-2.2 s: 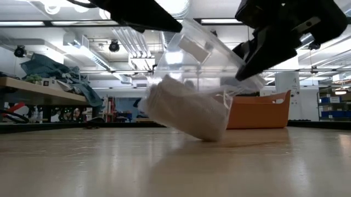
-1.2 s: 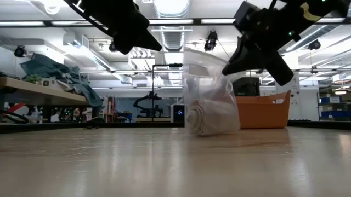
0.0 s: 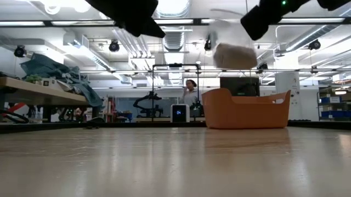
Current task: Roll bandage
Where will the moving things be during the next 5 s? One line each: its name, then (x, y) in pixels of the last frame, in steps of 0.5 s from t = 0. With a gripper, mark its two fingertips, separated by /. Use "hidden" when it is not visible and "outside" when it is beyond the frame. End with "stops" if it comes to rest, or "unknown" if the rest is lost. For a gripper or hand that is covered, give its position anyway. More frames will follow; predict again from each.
clear plastic zip bag: (235, 42) (260, 48) (252, 89) (254, 108) (254, 106) stops
rolled beige bandage: (235, 57) (261, 61) (254, 101) hidden hidden hidden hidden hidden hidden hidden hidden
robot's left gripper: (164, 34)/(164, 34) (165, 25)/(165, 25) (163, 8)/(163, 8) (163, 8)/(163, 8) (163, 8)/(163, 8) outside outside outside outside outside (82, 17)/(82, 17)
robot's right gripper: (245, 26)/(245, 26) (266, 33)/(266, 33) (260, 74)/(260, 74) (256, 97)/(258, 97) (253, 84)/(263, 81) (244, 39)/(249, 48) outside outside outside outside outside/(316, 0)

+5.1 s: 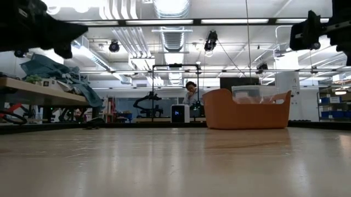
robot's left gripper: (87, 27)/(87, 27) (92, 40)/(92, 40) (94, 49)/(94, 49) (96, 60)/(96, 60) (96, 68)/(96, 68) (96, 75)/(96, 75) (96, 81)/(96, 81) (96, 84)/(96, 84) (95, 87)/(95, 87) stops
robot's right gripper: outside/(312, 12) outside/(310, 27) outside/(310, 30) outside/(326, 22) outside/(309, 20) outside/(305, 23) stops

